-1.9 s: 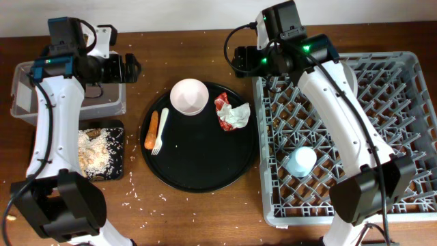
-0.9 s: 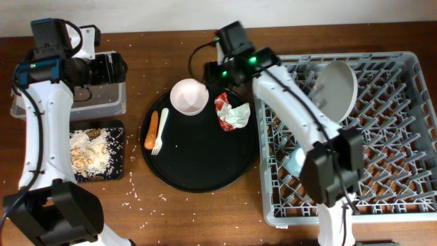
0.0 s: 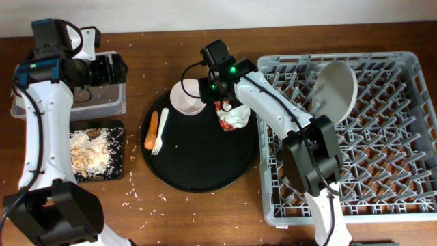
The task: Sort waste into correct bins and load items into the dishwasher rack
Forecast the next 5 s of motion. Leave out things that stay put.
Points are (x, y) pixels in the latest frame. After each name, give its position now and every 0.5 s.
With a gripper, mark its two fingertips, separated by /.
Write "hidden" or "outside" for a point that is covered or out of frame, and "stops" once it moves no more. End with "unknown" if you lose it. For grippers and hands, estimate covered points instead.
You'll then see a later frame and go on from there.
pink bowl: (189, 96) (189, 96) (192, 103) (254, 81) (299, 65) (308, 63) (301, 66) (299, 66) (297, 65) (294, 65) (297, 68)
crumpled white napkin: (235, 115) (235, 115) (236, 118) (239, 126) stops
red wrapper: (225, 112) (225, 112) (226, 115) (229, 122) stops
robot's left gripper: (94, 74)/(127, 69) (94, 74)/(127, 69) (94, 74)/(127, 69) (94, 74)/(127, 69) (91, 62)/(124, 58) (89, 56)/(122, 53) stops
robot's right gripper: (203, 95)/(213, 93) (204, 97)/(212, 96) (210, 102)/(210, 102) (247, 74)/(247, 74) (324, 47)/(324, 46) (307, 58)/(307, 58) (306, 59)/(306, 59) (290, 65)/(292, 63) (278, 58)/(300, 58) (299, 82)/(312, 89) (306, 83)/(306, 83)

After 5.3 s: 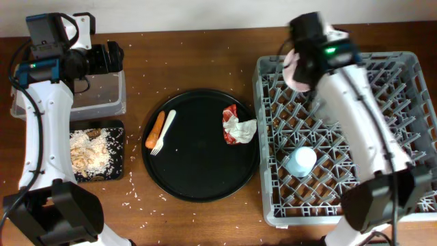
pink bowl: (300, 71) (323, 103) (319, 104) (310, 99) (300, 84) (299, 79) (299, 75) (287, 85) (276, 96) hidden (276, 96)
robot's left gripper: (89, 57)/(123, 53) (89, 57)/(123, 53) (89, 57)/(123, 54) (89, 57)/(123, 54) (89, 57)/(123, 54) (89, 57)/(123, 54) (89, 57)/(123, 54) (89, 57)/(123, 54) (89, 57)/(123, 54) (89, 57)/(123, 54) (131, 69)/(161, 72)
robot's right gripper: (323, 74)/(323, 74) (308, 73)/(308, 73) (319, 102)/(346, 109) (316, 121)/(324, 125) (333, 83)/(333, 83) (304, 69)/(304, 69) (309, 68)/(309, 68) (298, 77)/(302, 73) (261, 94)/(277, 77) (215, 118)/(237, 105) (266, 62)/(297, 59)

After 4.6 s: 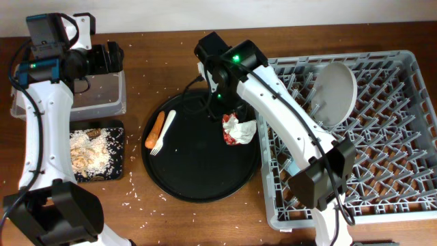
crumpled white napkin: (240, 129) (240, 129) (230, 116) (219, 104) (199, 87) (164, 90) (129, 92) (108, 94) stops
red wrapper: (231, 124) (231, 124) (218, 119) (205, 115) (197, 114) (197, 114) (197, 114) (195, 110) (190, 100) (153, 78) (100, 78)
round black tray: (201, 146) (201, 146) (201, 146) (201, 146) (201, 146) (201, 146) (201, 146) (201, 148) (201, 152) stops
robot's left gripper: (89, 57)/(123, 54) (173, 73)/(202, 88) (222, 123)/(239, 141) (229, 132)/(229, 132) (183, 89)/(183, 89) (94, 71)/(95, 71) (120, 77)/(149, 80) (186, 102)/(209, 117) (195, 117)/(195, 117) (185, 65)/(185, 65) (91, 71)/(100, 69)
robot's right gripper: (211, 118)/(231, 107) (301, 57)/(334, 59) (306, 56)/(339, 59) (304, 57)/(336, 60) stops

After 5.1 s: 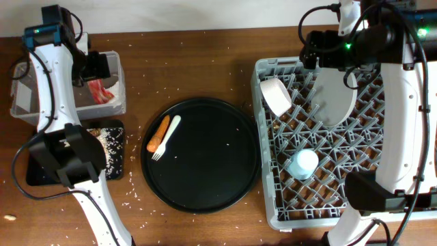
orange carrot: (158, 134) (158, 134) (158, 134) (158, 134) (158, 134) (157, 129) (155, 122) (101, 134) (64, 148) (73, 157) (75, 159)
robot's left gripper: (82, 82)/(110, 76) (114, 65)/(145, 68) (152, 67)/(184, 79) (152, 116)/(173, 122) (158, 131)/(169, 133) (155, 135)/(169, 138) (157, 129)/(163, 131) (100, 113)/(107, 112) (70, 154)/(75, 150) (52, 149)/(78, 132) (95, 108)/(124, 101)
robot's right gripper: (301, 57)/(337, 60) (299, 57)/(335, 60) (297, 57)/(335, 60) (297, 57)/(335, 60) (297, 57)/(335, 60) (298, 57)/(336, 60) (298, 57)/(336, 60) (298, 58)/(337, 60) (298, 58)/(337, 60) (298, 58)/(337, 60) (221, 79)/(250, 71)

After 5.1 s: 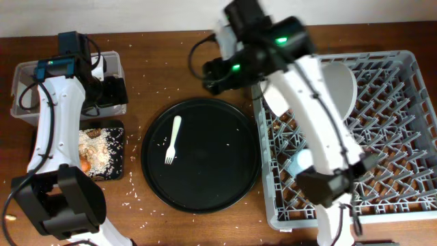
white plastic fork: (173, 140) (173, 140) (179, 145) (213, 116) (267, 85) (310, 125) (304, 124) stops
robot's left gripper: (95, 106)/(125, 99) (71, 111)/(100, 91) stops
robot's right gripper: (203, 87)/(227, 80) (164, 129)/(177, 125) (178, 140)/(180, 140) (195, 131)/(195, 131) (285, 59)/(286, 59) (306, 112)/(327, 110) (320, 116)/(365, 112) (352, 105)/(402, 109) (319, 140)/(356, 141) (314, 146)/(349, 148) (314, 146)/(349, 148)

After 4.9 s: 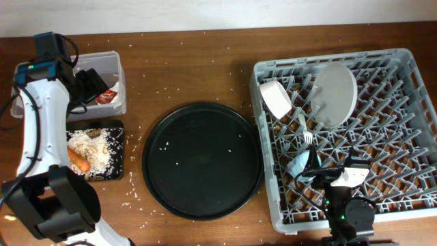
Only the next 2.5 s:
robot's left gripper: (71, 111)/(100, 91) (89, 75)/(126, 60) (104, 146)/(140, 142) (101, 159)/(137, 155) stops

